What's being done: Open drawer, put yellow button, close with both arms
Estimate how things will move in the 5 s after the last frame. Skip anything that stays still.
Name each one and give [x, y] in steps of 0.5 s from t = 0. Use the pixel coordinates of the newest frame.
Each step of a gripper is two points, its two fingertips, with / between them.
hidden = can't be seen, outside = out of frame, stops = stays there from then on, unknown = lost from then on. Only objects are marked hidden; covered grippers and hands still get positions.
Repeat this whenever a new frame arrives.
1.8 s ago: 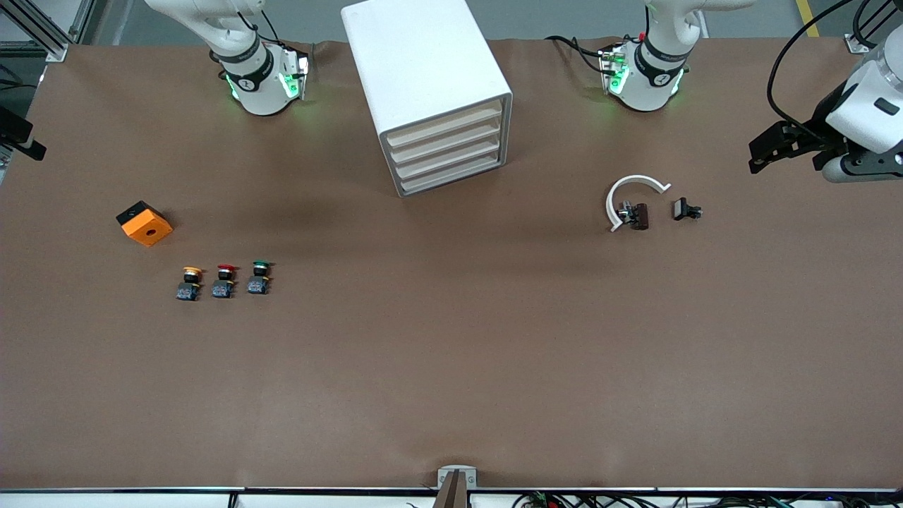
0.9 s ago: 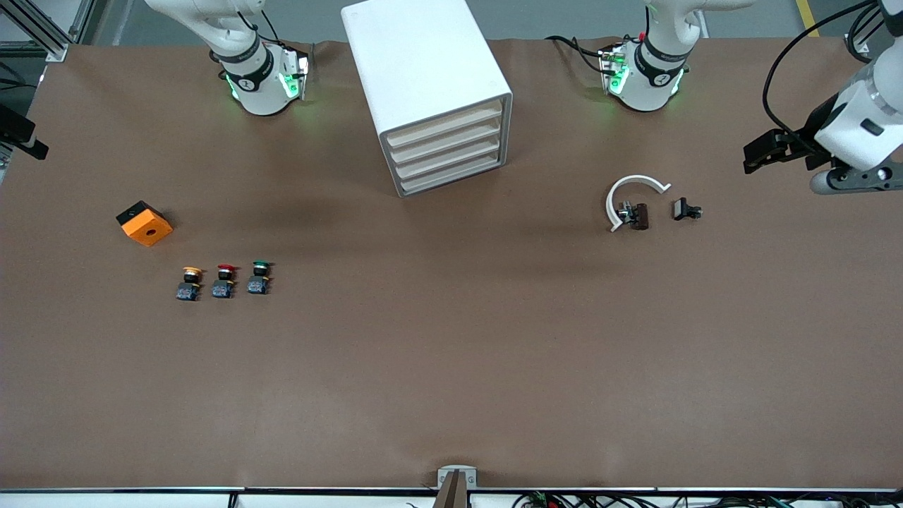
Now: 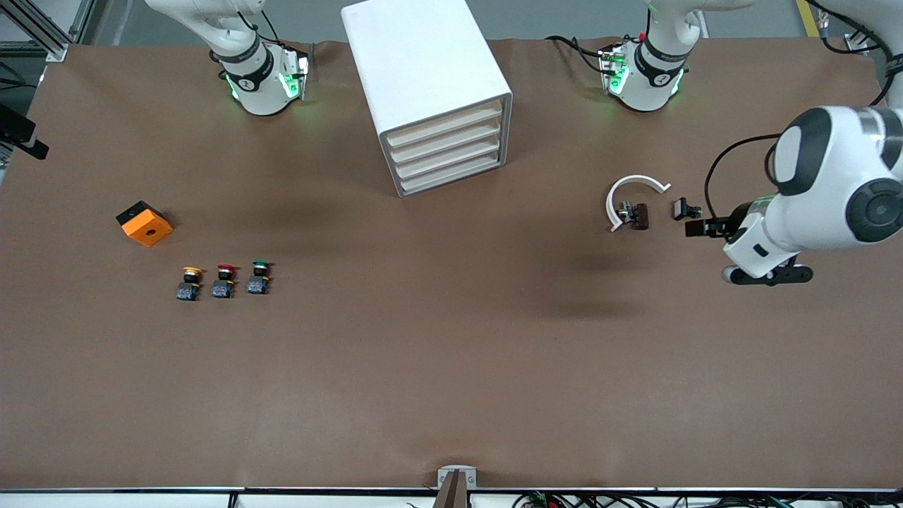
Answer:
robot's left gripper: [691, 230]/[737, 228] [657, 247]/[698, 244] [615, 255]/[653, 244] [575, 261]/[607, 238] [540, 234]/[567, 203] [520, 214]/[539, 178] [501, 178]/[512, 143] [498, 158]/[504, 128] [489, 143]/[493, 119] [481, 125]/[483, 111] [475, 114]/[476, 106]
robot's right gripper: outside/[43, 154] outside/[43, 154] outside/[44, 154] outside/[45, 154] outside/[47, 154] outside/[48, 154] outside/[47, 154] outside/[47, 157] [45, 210]/[97, 210] [81, 255]/[129, 255] [118, 268]/[160, 271]

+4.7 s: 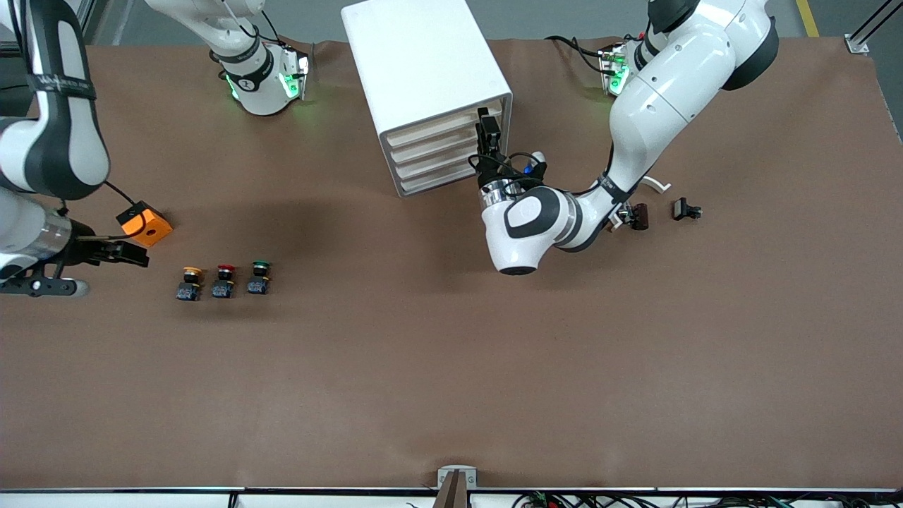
yellow push button: [189, 284] [189, 284] [189, 284] [189, 284] [189, 283] [188, 279] [214, 247] [311, 208] [395, 174] [444, 165] [458, 165]
white drawer: [430, 73] [431, 76] [431, 78] [437, 95] [444, 120] [451, 143] [455, 155] stops
robot's left gripper: [479, 122]/[481, 108] [476, 116]/[477, 109] [477, 116]/[478, 112] [481, 128]/[481, 124] [487, 154]/[487, 150] [497, 184]/[497, 180] [498, 194]/[498, 190] [501, 205]/[500, 197] [505, 220]/[504, 192] [502, 223]/[505, 192] [495, 223]/[507, 187]
robot's right gripper: [99, 261]/[143, 263] [128, 275]/[168, 278] [151, 287]/[187, 291] [167, 289]/[201, 293] [177, 290]/[199, 293] [181, 286]/[196, 288] [193, 254]/[210, 261] [295, 211]/[310, 222] [387, 175]/[401, 187] [438, 168]/[452, 180] [446, 165]/[458, 177]

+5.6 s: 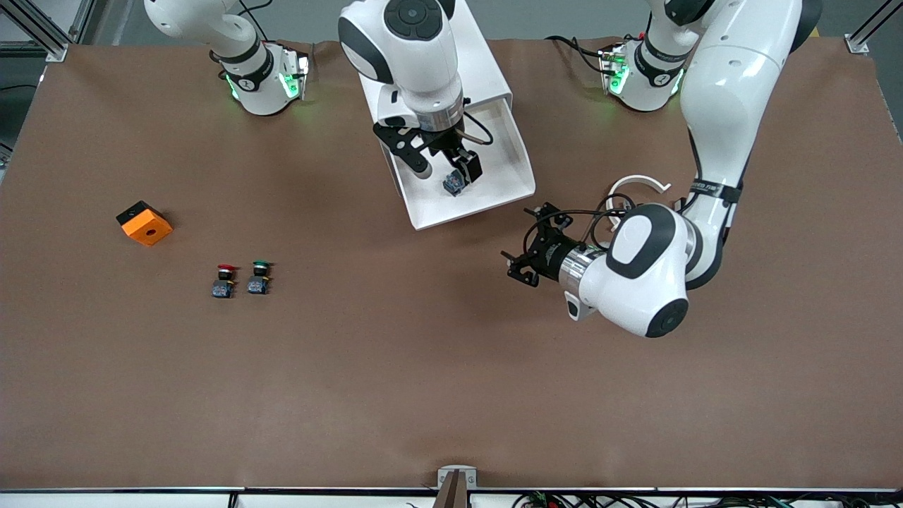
white drawer: [457, 159] [457, 159] [457, 159] [457, 159] [456, 155] [454, 149] [451, 141] [445, 122] [439, 102] [433, 82] [430, 73]
robot's left gripper: [504, 251]/[525, 212] [510, 286]/[538, 253] [497, 280]/[535, 259] [478, 267]/[518, 251] [453, 242]/[494, 231] [448, 226]/[488, 214] [442, 204]/[481, 191] [431, 188]/[469, 173] [418, 169]/[455, 152] [414, 152]/[448, 133] [416, 157]/[450, 138]
robot's right gripper: [436, 154]/[466, 181] [345, 184]/[386, 208] [159, 215]/[210, 222] [44, 210]/[99, 207] [5, 200]/[63, 199] [1, 195]/[57, 197] outside/[40, 179] outside/[50, 174] [9, 157]/[67, 154] [10, 140]/[68, 137] [6, 132]/[67, 130]

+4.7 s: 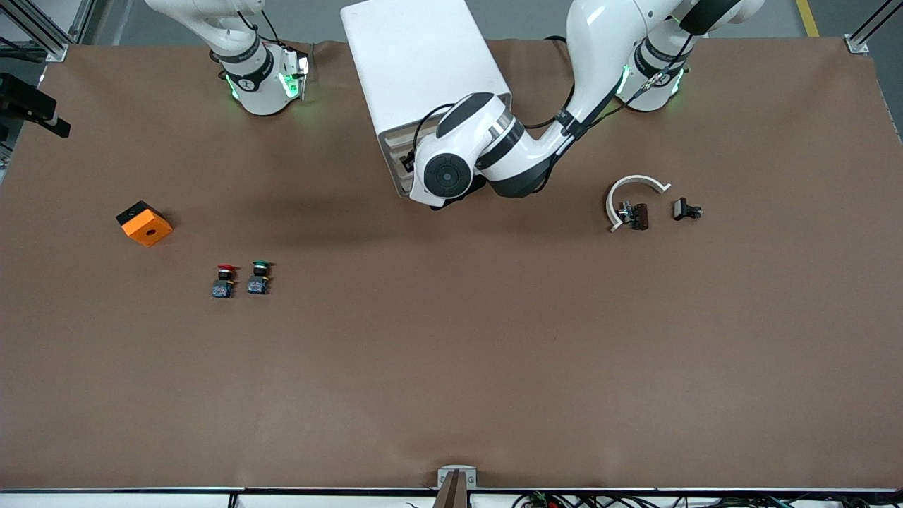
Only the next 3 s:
robot's left gripper: [414, 152]/[449, 133] [427, 182]/[461, 161] [489, 235]/[527, 212] [595, 207]/[643, 198] [684, 173]/[736, 173] [728, 171]/[780, 173] [720, 163]/[775, 166]
robot's right gripper: [8, 134]/[67, 131] [5, 135]/[66, 132] [3, 137]/[64, 136] outside/[49, 136] outside/[46, 133] outside/[47, 129] outside/[51, 125]

